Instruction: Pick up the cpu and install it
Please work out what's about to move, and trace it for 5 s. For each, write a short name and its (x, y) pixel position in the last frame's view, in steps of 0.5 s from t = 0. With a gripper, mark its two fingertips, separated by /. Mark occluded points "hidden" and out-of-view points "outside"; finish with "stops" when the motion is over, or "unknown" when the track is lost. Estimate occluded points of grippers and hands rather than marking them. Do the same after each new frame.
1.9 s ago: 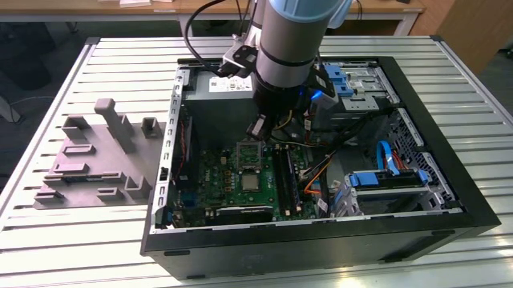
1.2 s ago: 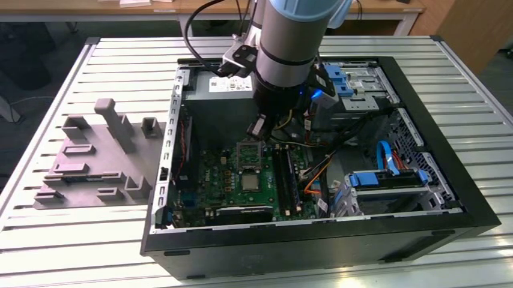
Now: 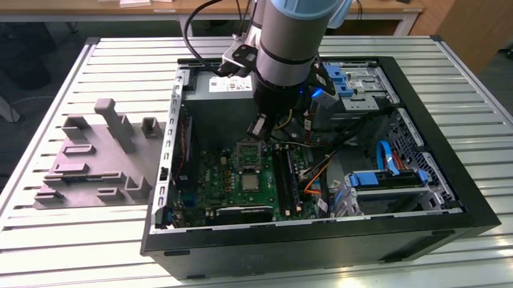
gripper: (266, 138)/(266, 138) (266, 138)/(266, 138) (266, 138)/(266, 138) (266, 138)/(265, 138) (266, 140)/(266, 140) (266, 144)/(266, 144) (266, 146)/(266, 146) (266, 147)/(266, 147) (266, 148)/(266, 148) stops

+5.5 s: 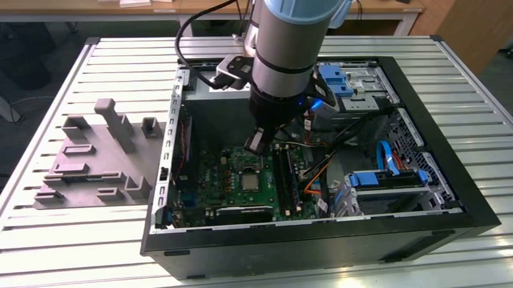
metal CPU socket load plate: (249, 161) (249, 173) (250, 180) stops

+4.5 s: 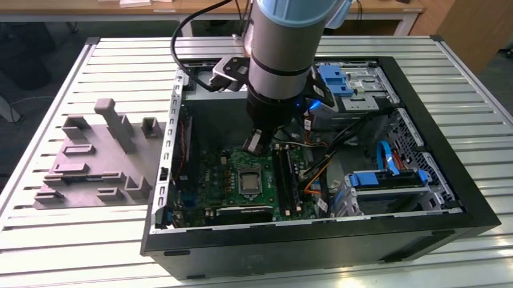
gripper: (264, 154)/(264, 154) (268, 152)/(268, 153) (271, 150)/(271, 151) (272, 149)/(272, 149) (273, 148)/(273, 148) (274, 148)/(274, 148) (275, 147)/(275, 148) (275, 145)/(275, 145) (273, 144)/(273, 144) stops

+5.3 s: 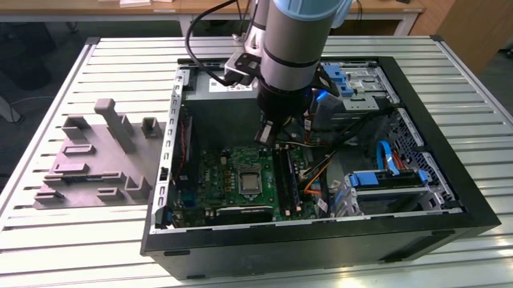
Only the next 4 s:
gripper: (270, 146)/(270, 146) (270, 149)/(270, 149) (270, 149)/(270, 150) (269, 151)/(269, 151) (269, 152)/(269, 152) (270, 154)/(269, 154) (270, 155)/(270, 155) stops

